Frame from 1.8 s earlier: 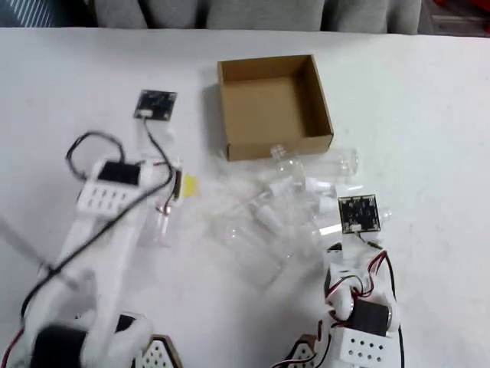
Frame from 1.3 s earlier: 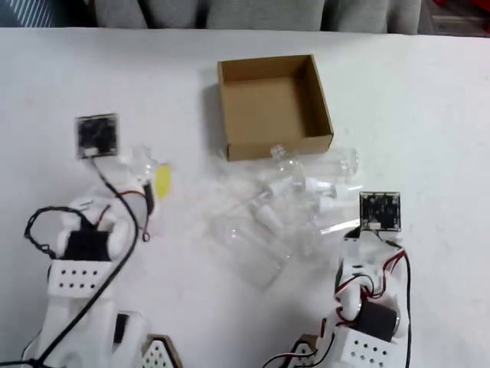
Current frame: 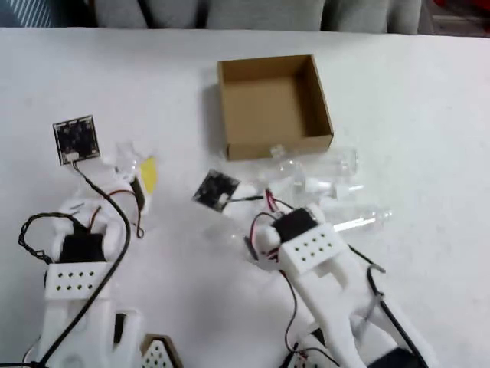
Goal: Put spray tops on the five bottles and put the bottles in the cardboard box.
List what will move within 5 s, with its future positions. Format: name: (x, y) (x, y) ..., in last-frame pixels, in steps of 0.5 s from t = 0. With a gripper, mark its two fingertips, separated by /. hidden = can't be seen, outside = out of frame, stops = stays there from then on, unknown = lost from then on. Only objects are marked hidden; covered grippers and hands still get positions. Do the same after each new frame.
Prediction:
clear plastic bottle: (250, 250) (248, 245) (356, 222) (421, 237) (427, 238) stops
white spray top: hidden hidden (264, 215) (264, 215) (264, 215) (264, 215) (264, 215) (279, 215) (315, 215) (356, 218) (413, 235)
white spray top: (277, 189) (277, 189) (277, 189) (277, 189) (277, 189) (277, 189) (277, 189) (275, 190) (271, 193) stops
right gripper: (237, 254)/(267, 228) (236, 251)/(265, 231) (339, 219)/(373, 215) (404, 235)/(439, 232) (403, 234)/(444, 232) (363, 235)/(403, 228) (292, 229)/(314, 216) (277, 222)/(293, 211) (312, 221)/(326, 211) (352, 224)/(364, 215) (410, 243)/(421, 235)

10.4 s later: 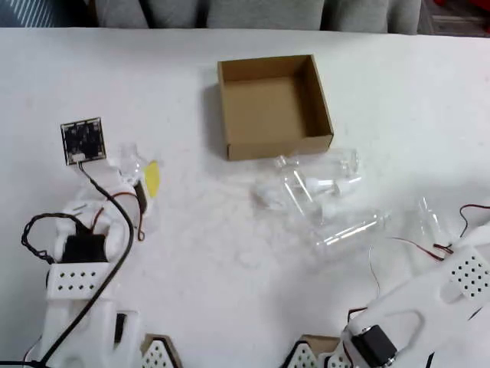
clear plastic bottle: (136, 190) (136, 190) (155, 192) (195, 190) (201, 199) (199, 209) stops
white spray top: hidden hidden hidden hidden (416, 65) (328, 19) (266, 20) (255, 38) (243, 56) stops
left gripper: (114, 167)/(155, 161) (114, 167)/(155, 161) (137, 163)/(178, 164) (193, 159)/(232, 176) (194, 167)/(237, 188) (194, 179)/(234, 199) stops
right gripper: outside outside outside (462, 136)/(479, 136) (397, 71)/(425, 72) (309, 15)/(345, 16) (249, 19)/(282, 24) (237, 40)/(268, 43) (225, 60)/(254, 62) stops

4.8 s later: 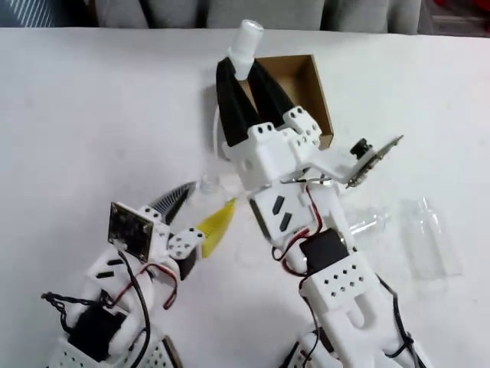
white spray top: (243, 55) (237, 59) (228, 88) (225, 117) (217, 141) (211, 155) (223, 164) (221, 166) (219, 167) (217, 167) (214, 167)
right gripper: (225, 58)/(254, 60) (220, 62)/(247, 64) (213, 93)/(238, 95) (211, 123)/(236, 124) (204, 148)/(228, 146) (197, 163)/(223, 156) (216, 167)/(245, 156) (269, 145)/(281, 141) (280, 138)/(289, 136) (281, 134)/(290, 133) (283, 131)/(290, 130)

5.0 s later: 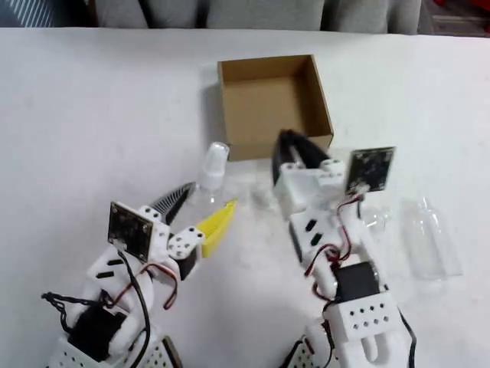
clear plastic bottle: (318, 165) (318, 165) (318, 165) (320, 169) (320, 176) (317, 183) (316, 187) (314, 194) (310, 210) (308, 216) (309, 216)
clear plastic bottle: hidden (299, 192) (299, 192) (299, 195) (299, 199) (297, 207) (294, 214) (292, 224) (293, 243) (293, 251) (292, 252)
clear plastic bottle: (349, 228) (349, 228) (349, 228) (349, 228) (349, 232) (351, 235) (353, 238) (359, 241) hidden hidden hidden
white spray top: (271, 197) (271, 197) (271, 197) (271, 197) (271, 197) (267, 202) (263, 206) (260, 209) (252, 220) (248, 224) (248, 224)
white spray top: hidden hidden (318, 186) (319, 188) (322, 193) (320, 198) (318, 204) (317, 211) (317, 225) (317, 228) (317, 229)
cardboard box: (275, 108) (275, 108) (275, 108) (275, 108) (275, 108) (265, 113) (262, 118) (257, 124) (247, 142) (244, 146) (246, 146)
right gripper: (283, 131)/(290, 130) (309, 119)/(319, 119) (322, 110)/(335, 110) (325, 115)/(340, 114) (319, 121)/(331, 119) (312, 128)/(322, 125) (308, 133)/(319, 130) (303, 140)/(313, 136) (297, 155)/(308, 151) (297, 159)/(308, 155) (300, 161)/(310, 158)

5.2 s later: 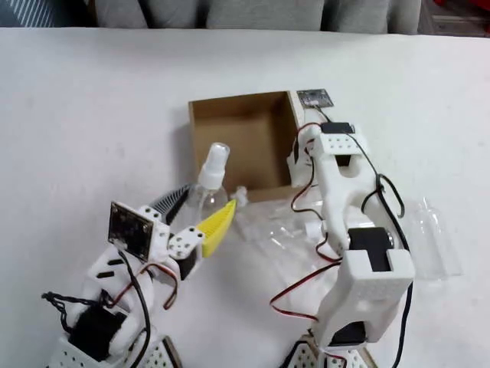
clear plastic bottle: (199, 211) (199, 211) (199, 211) (200, 212) (202, 213) (203, 214) (200, 203) (197, 192) (195, 177) (196, 146) (196, 114)
clear plastic bottle: (309, 216) (322, 224) (324, 223) (322, 223) (319, 223) (317, 223) stops
clear plastic bottle: (292, 253) (289, 271) (285, 274) (284, 275) stops
white spray top: (214, 167) (214, 167) (214, 167) (215, 168) (215, 169) (216, 170) (208, 160) (199, 149) (193, 134) (191, 98) (190, 61)
white spray top: (318, 230) (320, 239) stops
cardboard box: (247, 146) (252, 153) (253, 152) (255, 152) (258, 152) (261, 152) (258, 153) (256, 153) stops
left gripper: (196, 182)/(236, 199) (196, 182)/(236, 199) (196, 182)/(236, 199) (196, 183)/(236, 200) (197, 184)/(236, 201) (197, 186)/(237, 202) (191, 173)/(232, 188) (186, 160)/(228, 174) (181, 144)/(225, 156) (179, 111)/(227, 122) (177, 77)/(230, 88)
right gripper: (301, 163)/(312, 160) (305, 168)/(315, 167) (307, 166)/(318, 165) (316, 165)/(327, 164) (325, 164)/(336, 164) (334, 163)/(345, 163) (343, 182)/(353, 183) (351, 201)/(361, 203) (363, 224)/(373, 227) (386, 262)/(395, 267) (410, 301)/(417, 307)

